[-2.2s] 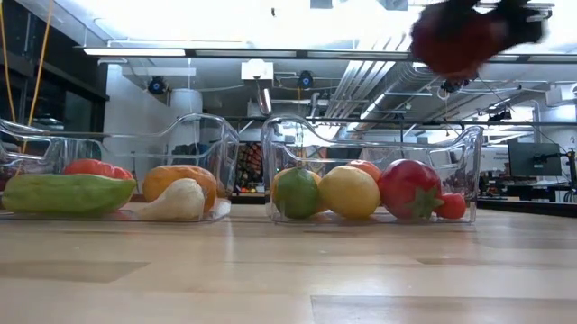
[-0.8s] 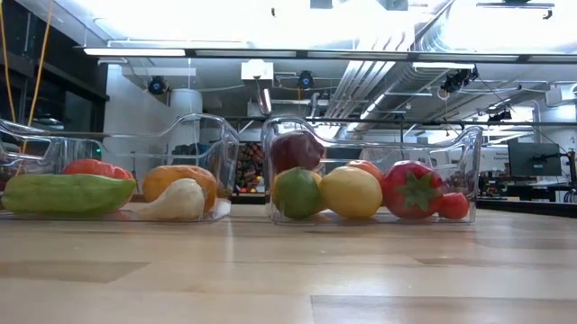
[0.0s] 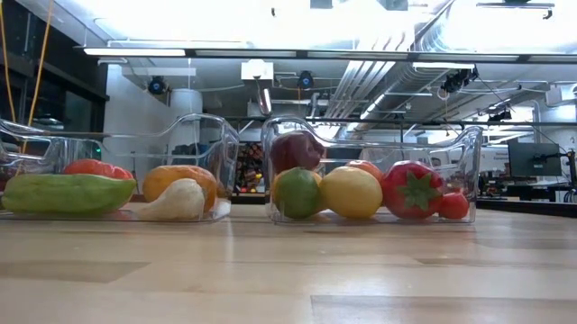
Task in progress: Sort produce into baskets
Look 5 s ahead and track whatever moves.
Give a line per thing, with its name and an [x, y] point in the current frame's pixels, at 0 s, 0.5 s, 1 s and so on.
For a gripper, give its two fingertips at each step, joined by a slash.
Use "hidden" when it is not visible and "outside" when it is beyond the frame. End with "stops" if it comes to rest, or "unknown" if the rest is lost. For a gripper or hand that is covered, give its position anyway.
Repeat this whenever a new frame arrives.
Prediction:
dark red apple: hidden hidden hidden hidden hidden [561, 182] [315, 183] [143, 184] [126, 189] [135, 193] [178, 194]
robot's left gripper: outside outside outside outside outside outside outside outside [123, 110]/[112, 64] [124, 174]/[126, 160] [182, 181]/[165, 176]
robot's right gripper: outside outside outside outside outside outside outside [441, 106]/[441, 107] [427, 119]/[430, 127] [433, 123]/[437, 136] [432, 122]/[436, 136]

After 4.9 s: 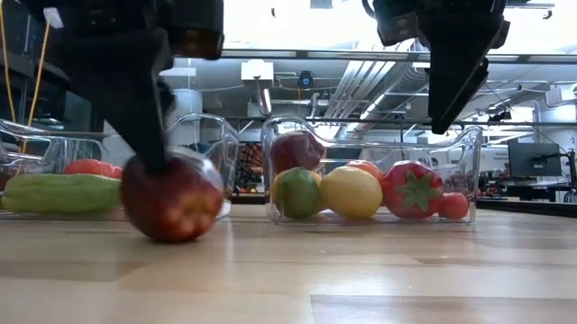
dark red apple: [172, 194] [201, 191] [254, 190] [307, 190] [330, 191] [333, 192] [337, 193] [348, 194] [359, 194] [360, 194] [354, 104]
robot's left gripper: [163, 187]/[156, 179] [217, 166]/[167, 174] [209, 161]/[207, 161] [199, 136]/[197, 135] [191, 62]/[191, 62] [180, 83]/[180, 83] [193, 82]/[193, 82] stops
robot's right gripper: [432, 122]/[436, 136] [426, 119]/[431, 134] [419, 116]/[428, 133] [407, 89]/[408, 119] [343, 97]/[313, 115] [340, 103]/[348, 125] [318, 156]/[323, 161] [324, 197]/[327, 194] [369, 239]/[363, 229] [362, 230]/[358, 225] [330, 110]/[325, 110]

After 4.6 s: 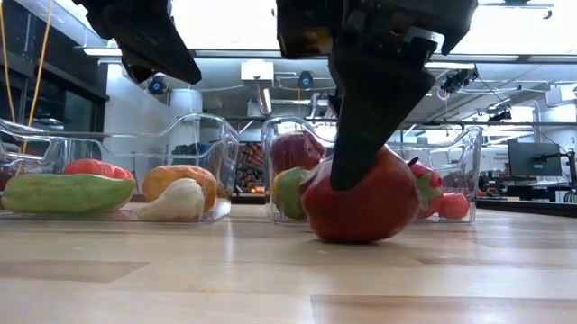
dark red apple: [360, 193] [352, 81] [365, 86] [356, 113] [354, 128] [356, 148] [352, 155] stops
robot's left gripper: [197, 82]/[197, 82] [198, 82]/[198, 82] [203, 75]/[203, 75] [213, 72]/[213, 72] [226, 74]/[226, 74] [227, 74]/[227, 74] outside outside outside outside outside
robot's right gripper: [352, 214]/[349, 210] [328, 74]/[325, 77] [358, 83]/[365, 89] [340, 103]/[353, 112] [338, 103]/[354, 114] [337, 109]/[359, 122] [333, 62]/[354, 90] [342, 66]/[361, 91] stops

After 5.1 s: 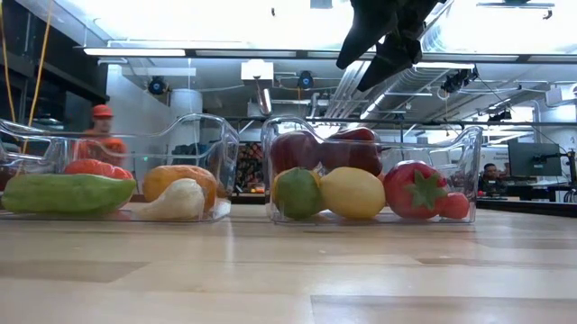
red bell pepper: hidden hidden [18, 188] [18, 188] [38, 179] [87, 158] [139, 113] [183, 39] [148, 177] [136, 186] [138, 186]
robot's left gripper: outside outside outside outside outside [16, 214]/[63, 189] [131, 113]/[145, 91] [166, 21]/[170, 9] [149, 73]/[158, 50] [187, 1]/outside outside
robot's right gripper: [340, 70]/[360, 91] [340, 70]/[360, 91] [341, 70]/[360, 91] [346, 75]/[364, 94] [356, 97]/[375, 111] [352, 104]/[374, 119] [349, 101]/[372, 118] [342, 95]/[367, 116] [340, 94]/[366, 115] outside/[382, 38] outside/[418, 16]

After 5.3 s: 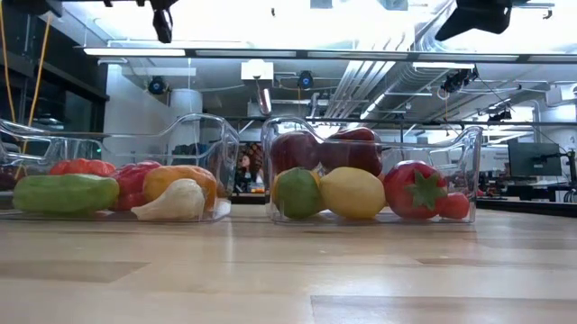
robot's left gripper: outside [172, 15]/[172, 15] [160, 41]/[160, 41] [161, 45]/[161, 45] [161, 45]/[161, 45] [161, 45]/[161, 45] [161, 45]/[161, 45] [159, 46]/[159, 46] [145, 71]/[145, 71] stops
robot's right gripper: outside/[438, 40] [487, 24]/[487, 24] outside outside [462, 26]/[462, 26] [449, 55]/[449, 55] [443, 91]/[443, 91] [452, 87]/[452, 87] [454, 71]/[454, 71] [453, 82]/[453, 82] [453, 82]/[453, 82]

